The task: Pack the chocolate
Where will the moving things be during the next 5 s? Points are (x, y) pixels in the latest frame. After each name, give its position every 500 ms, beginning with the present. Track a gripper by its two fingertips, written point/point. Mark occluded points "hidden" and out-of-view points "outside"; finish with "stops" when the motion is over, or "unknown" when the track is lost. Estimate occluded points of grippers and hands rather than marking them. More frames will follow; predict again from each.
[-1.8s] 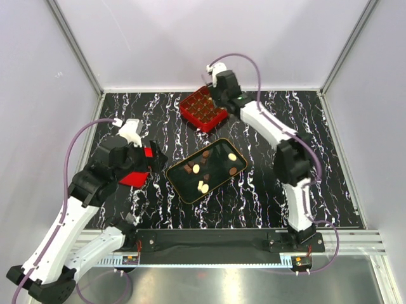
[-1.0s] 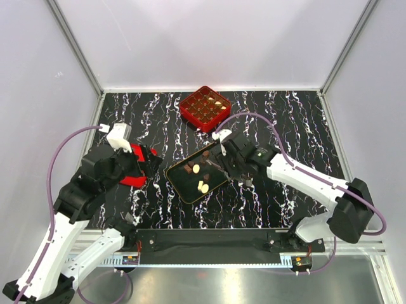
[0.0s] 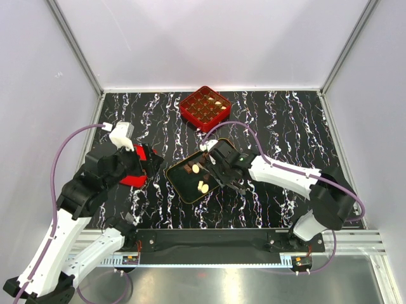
white oval chocolate: (196, 168) (196, 168) (196, 168) (197, 168) (197, 168) (197, 168) (197, 168) (200, 167) (202, 164) (202, 107) (196, 80)
dark square chocolate: (203, 161) (202, 160) (205, 160) (199, 173) (197, 177) stops
robot's right gripper: (219, 182)/(228, 175) (219, 182)/(227, 175) (221, 178)/(227, 172) (212, 141)/(219, 136) (219, 172)/(226, 165) (217, 179)/(225, 170) (215, 182)/(222, 173) (219, 184)/(225, 176) (221, 180)/(226, 174) (219, 131)/(225, 127) (208, 99)/(214, 96)

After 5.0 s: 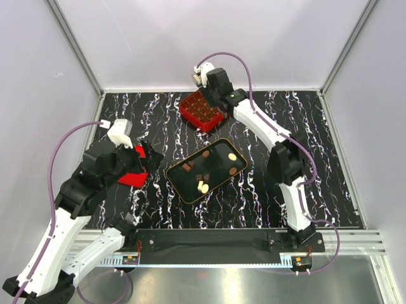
white oval chocolate: (196, 79) (197, 86) (199, 96) hidden hidden hidden hidden hidden hidden hidden hidden
dark square chocolate: (199, 177) (199, 177) (199, 177) (199, 177) (199, 177) (199, 177) (199, 177) (198, 177) (197, 176) (197, 164) hidden
robot's left gripper: (140, 154)/(163, 155) (140, 154)/(163, 156) (141, 155)/(163, 156) (142, 155)/(164, 157) (135, 156)/(158, 158) (135, 158)/(158, 160) (136, 158)/(158, 160) (136, 158)/(158, 160) (136, 158)/(158, 160) (135, 158)/(158, 159) (131, 155)/(154, 155)
robot's right gripper: (208, 99)/(214, 96) (209, 106)/(214, 102) (210, 113)/(215, 110) (209, 111)/(217, 107) (222, 113)/(231, 108) (219, 184)/(227, 176) (218, 191)/(226, 183) (215, 187)/(222, 179) (218, 189)/(224, 182) (219, 176)/(224, 170) (212, 118)/(219, 114)

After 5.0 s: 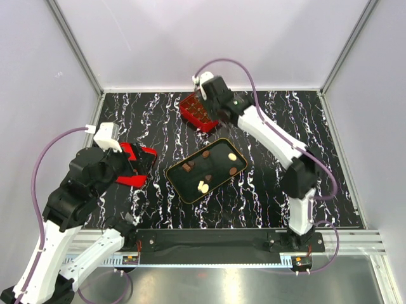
dark heart-shaped chocolate: (208, 178) (208, 178) (208, 178) (208, 178) (208, 178) (207, 179) (206, 179) (206, 179) (205, 178) (208, 175) (215, 173)
robot's right gripper: (212, 114)/(218, 110) (213, 108)/(219, 105) (212, 116)/(220, 112) (213, 108)/(222, 103) (219, 166)/(227, 159) (226, 190)/(235, 183) (224, 186)/(234, 178) (226, 190)/(235, 183) (224, 194)/(232, 187) (229, 192)/(236, 185) (225, 177)/(231, 172)

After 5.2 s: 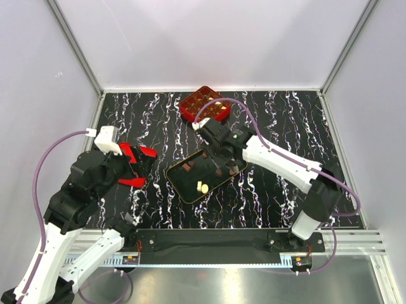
robot's right gripper: (218, 163)/(225, 157) (232, 178)/(242, 170) (233, 188)/(242, 181) (233, 189)/(242, 182) (235, 188)/(242, 183) (224, 141)/(230, 137) (222, 116)/(227, 112) (219, 117)/(225, 113) (219, 116)/(228, 112) (222, 139)/(232, 132) (219, 167)/(230, 160)

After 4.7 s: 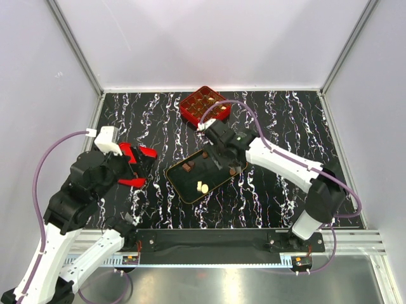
robot's right gripper: (220, 163)/(230, 156) (217, 169)/(228, 162) (216, 173)/(226, 166) (219, 172)/(226, 168) (222, 163)/(229, 159) (224, 119)/(231, 116) (225, 124)/(233, 120) (223, 121)/(232, 117) (213, 150)/(222, 143) (204, 179)/(212, 171) (203, 182)/(210, 175)

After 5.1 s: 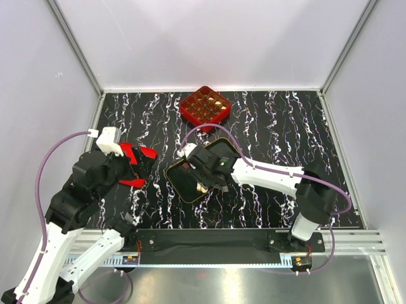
robot's right gripper: (203, 182)/(210, 175) (206, 179)/(211, 174) (208, 112)/(213, 108) (205, 114)/(209, 111) (202, 116)/(210, 112) (208, 117)/(216, 111) (206, 170)/(214, 162) (208, 180)/(217, 172) (206, 181)/(213, 174) (208, 175)/(214, 170) (212, 121)/(218, 117)

